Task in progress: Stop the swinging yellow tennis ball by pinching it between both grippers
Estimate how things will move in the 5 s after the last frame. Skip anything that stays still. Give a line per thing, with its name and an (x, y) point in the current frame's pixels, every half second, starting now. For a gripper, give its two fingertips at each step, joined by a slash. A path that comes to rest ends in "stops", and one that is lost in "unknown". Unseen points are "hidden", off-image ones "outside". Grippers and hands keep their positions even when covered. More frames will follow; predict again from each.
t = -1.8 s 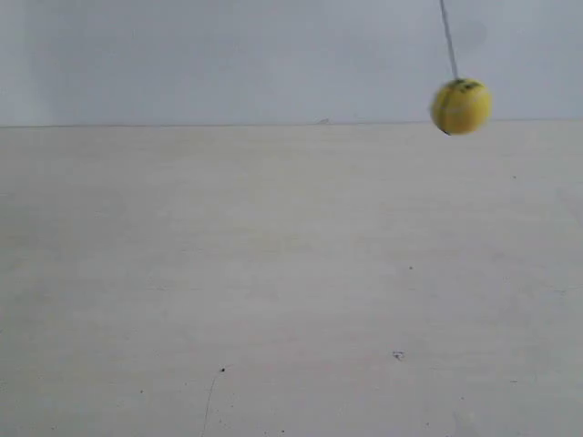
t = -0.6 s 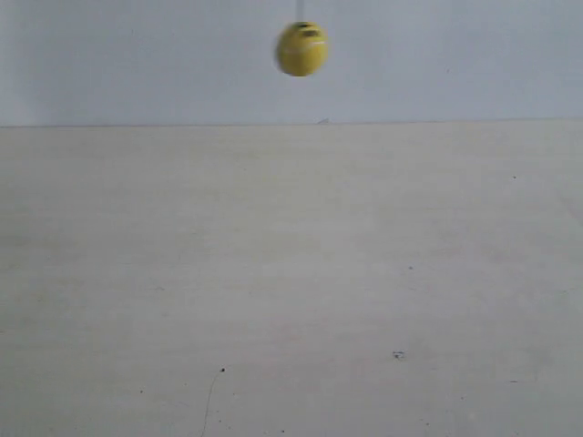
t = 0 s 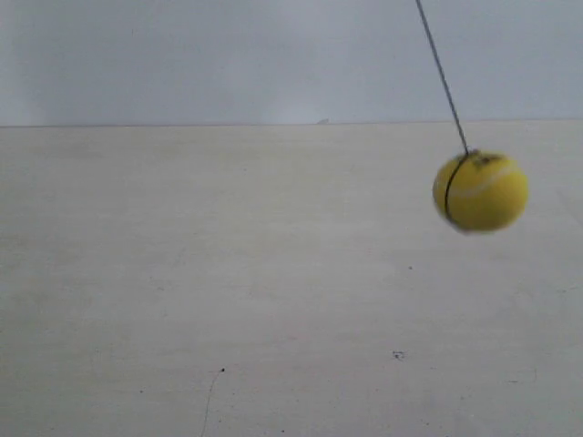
yellow tennis ball: (480, 191) (175, 64) (327, 183) (240, 154) (220, 139) (200, 124) (187, 137) (220, 152) (200, 212) (229, 219) (349, 126)
robot's left gripper: outside outside (24, 139)/(28, 141) (59, 161)/(63, 164) (78, 168)/(82, 170) (112, 183)/(115, 186) (143, 185)/(145, 188) (155, 175)/(158, 178) (160, 173)/(163, 177) (176, 194)/(178, 198) (183, 195)/(184, 200)
robot's right gripper: outside outside (496, 140)/(496, 140) (491, 135)/(491, 135) (478, 129)/(478, 129) (434, 164)/(434, 164) (397, 167)/(397, 167) (379, 177)/(379, 177) (378, 167)/(378, 167) (372, 165)/(372, 165) (366, 169)/(366, 169)

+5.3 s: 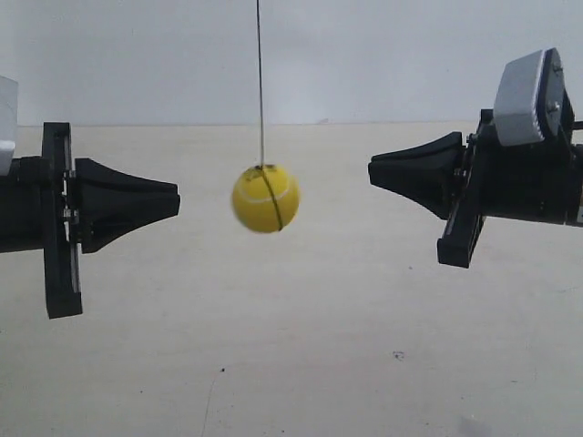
yellow tennis ball: (265, 198) (337, 186) (303, 190) (250, 229) (279, 206) (276, 206) (292, 224) (322, 239) (304, 232) (287, 212) (302, 189)
robot's left gripper: (184, 196)/(186, 200) (189, 203)/(190, 208) (190, 204)/(190, 209) (200, 218)/(201, 222) (201, 221)/(201, 226) (200, 218)/(201, 222) (201, 212)/(201, 216) (222, 212)/(223, 216) (223, 214)/(223, 218) (229, 221)/(229, 225) (230, 210)/(231, 214)
robot's right gripper: (365, 170)/(365, 170) (354, 177)/(354, 177) (324, 199)/(324, 199) (325, 196)/(325, 196) (320, 196)/(320, 196) (308, 198)/(308, 198) (307, 198)/(307, 198) (305, 198)/(305, 198) (312, 209)/(312, 209) (307, 218)/(307, 218) (307, 217)/(307, 217)

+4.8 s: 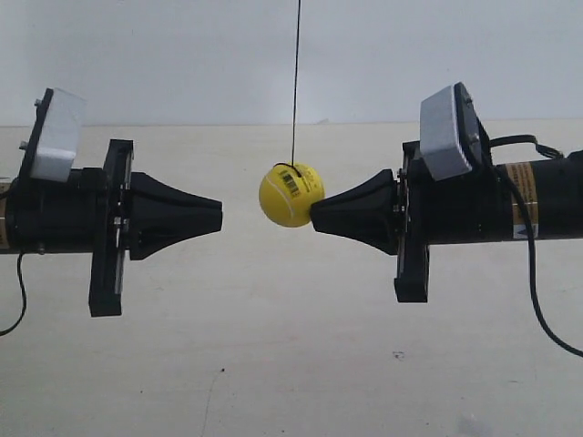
yellow tennis ball: (291, 194) (318, 181) (322, 197) (312, 232) (299, 243) (292, 241) (293, 240) (294, 238) (296, 234) (303, 219) (306, 226)
robot's left gripper: (229, 212)/(229, 217) (234, 208)/(234, 212) (233, 206)/(234, 210) (233, 205)/(234, 209) (264, 222)/(265, 227) (265, 221)/(266, 225) (266, 221)/(266, 225) (266, 221)/(266, 225) (265, 221)/(266, 225) (237, 201)/(237, 205) (234, 199)/(235, 203)
robot's right gripper: (307, 217)/(307, 217) (316, 214)/(316, 214) (328, 216)/(328, 216) (316, 209)/(316, 209) (315, 212)/(315, 212) (315, 213)/(315, 213) (315, 213)/(315, 213) (315, 213)/(315, 213) (317, 201)/(317, 201) (329, 189)/(329, 189) (333, 178)/(333, 178)

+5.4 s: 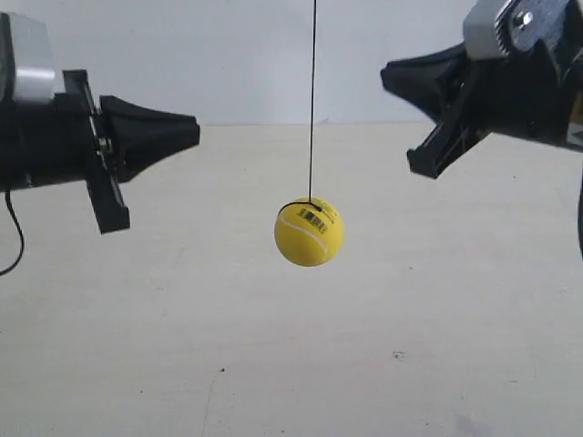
yellow tennis ball: (309, 231) (292, 230) (273, 232) (258, 235) (253, 237) (254, 245) (257, 251) (265, 254) (263, 254) (261, 257) (242, 250)
robot's left gripper: (203, 124)/(204, 128) outside outside outside outside outside outside outside outside outside outside
robot's right gripper: (385, 69)/(385, 69) outside outside outside outside outside outside outside stops

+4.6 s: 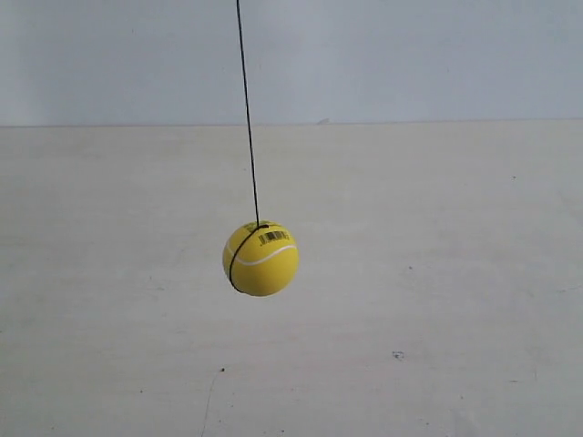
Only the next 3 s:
yellow tennis ball: (261, 259) (243, 253) (246, 265) (244, 258) (237, 249) (224, 235) (217, 227)

